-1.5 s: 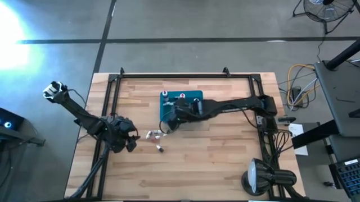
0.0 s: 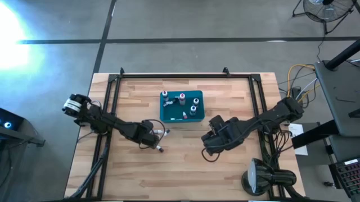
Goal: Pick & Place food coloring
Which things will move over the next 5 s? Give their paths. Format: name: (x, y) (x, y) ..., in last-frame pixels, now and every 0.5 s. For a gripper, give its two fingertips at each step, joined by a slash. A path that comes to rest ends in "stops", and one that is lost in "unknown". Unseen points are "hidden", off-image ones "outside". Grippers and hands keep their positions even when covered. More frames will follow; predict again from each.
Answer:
robot's left gripper: (147, 135)/(151, 137) (150, 131)/(151, 131) (169, 106)/(171, 109) (152, 124)/(155, 131) (140, 146)/(142, 153) (135, 147)/(137, 155) (135, 139)/(138, 146) (134, 136)/(137, 143) (134, 135)/(137, 141) stops
robot's right gripper: (212, 132)/(220, 127) (210, 127)/(219, 123) (211, 123)/(220, 119) (191, 147)/(196, 140) (166, 150)/(172, 143) (156, 148)/(162, 141) (159, 148)/(164, 142) (160, 143)/(163, 139) (168, 136)/(168, 136) (178, 148)/(181, 142) (193, 144)/(189, 136)

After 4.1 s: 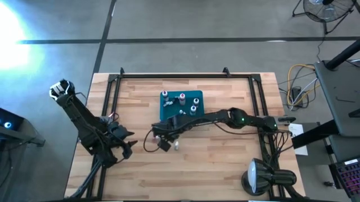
small dark food coloring bottle: (177, 145) hidden hidden hidden hidden hidden hidden hidden hidden (182, 108) (182, 108)
robot's left gripper: (135, 134)/(138, 141) (135, 134)/(138, 140) (135, 134)/(139, 140) (135, 134)/(139, 139) (135, 134)/(139, 139) (135, 134)/(139, 139) (135, 133)/(139, 138) (136, 132)/(139, 137) (146, 133)/(150, 139) (155, 132)/(159, 137) (158, 136)/(161, 141)
robot's right gripper: (170, 137)/(170, 137) (182, 149)/(181, 140) (194, 144)/(190, 136) (190, 147)/(184, 141) (187, 148)/(182, 144) (186, 148)/(184, 146) (184, 143)/(183, 141) (178, 111)/(180, 107) (183, 124)/(187, 114) (193, 131)/(198, 124) (194, 131)/(199, 124)

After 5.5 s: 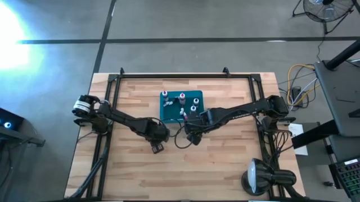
robot's left gripper: (157, 137)/(159, 140) (155, 134)/(155, 135) (174, 104)/(175, 107) (164, 116)/(166, 122) (163, 128)/(163, 134) (161, 127)/(161, 133) (161, 129)/(161, 133) (159, 129)/(159, 130) (173, 108)/(174, 110) (163, 112)/(164, 118) (146, 124)/(149, 129)
robot's right gripper: (196, 131)/(201, 125) (192, 129)/(197, 123) (203, 124)/(210, 118) (201, 130)/(205, 123) (199, 134)/(202, 126) (200, 134)/(203, 127) (200, 134)/(203, 127) (200, 134)/(203, 127) (197, 132)/(200, 125) (180, 137)/(181, 130) (168, 140)/(166, 132)

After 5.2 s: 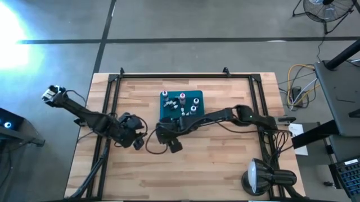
robot's left gripper: (144, 127)/(147, 132) (144, 127)/(147, 133) (144, 127)/(147, 132) (144, 127)/(147, 132) (144, 126)/(147, 132) (148, 130)/(150, 135) (149, 119)/(150, 124) (137, 108)/(137, 113) (138, 111)/(138, 116) (141, 112)/(142, 115) (140, 110)/(140, 113)
robot's right gripper: (167, 141)/(164, 134) (168, 136)/(165, 130) (167, 137)/(166, 133) (165, 139)/(164, 138) (169, 108)/(170, 104) (177, 107)/(179, 100) (211, 110)/(214, 106) (228, 108)/(231, 105) (225, 115)/(225, 110) (222, 123)/(222, 118) (224, 122)/(225, 118)

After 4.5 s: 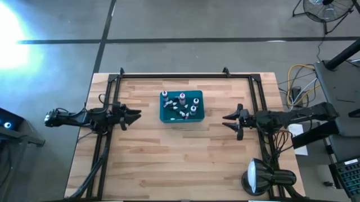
robot's left gripper: (141, 112)/(142, 115) (140, 110)/(140, 113) (139, 105)/(140, 108) (138, 101)/(139, 103) (138, 100)/(139, 102) (138, 100)/(139, 102) (138, 100)/(139, 102) (138, 100)/(139, 102) (138, 100)/(139, 102) (136, 98)/(139, 101) (143, 110)/(143, 117)
robot's right gripper: (222, 123)/(222, 118) (224, 122)/(225, 118) (228, 118)/(228, 114) (228, 117)/(228, 113) (228, 117)/(228, 113) (228, 117)/(228, 113) (229, 122)/(229, 116) (228, 126)/(228, 121) stops

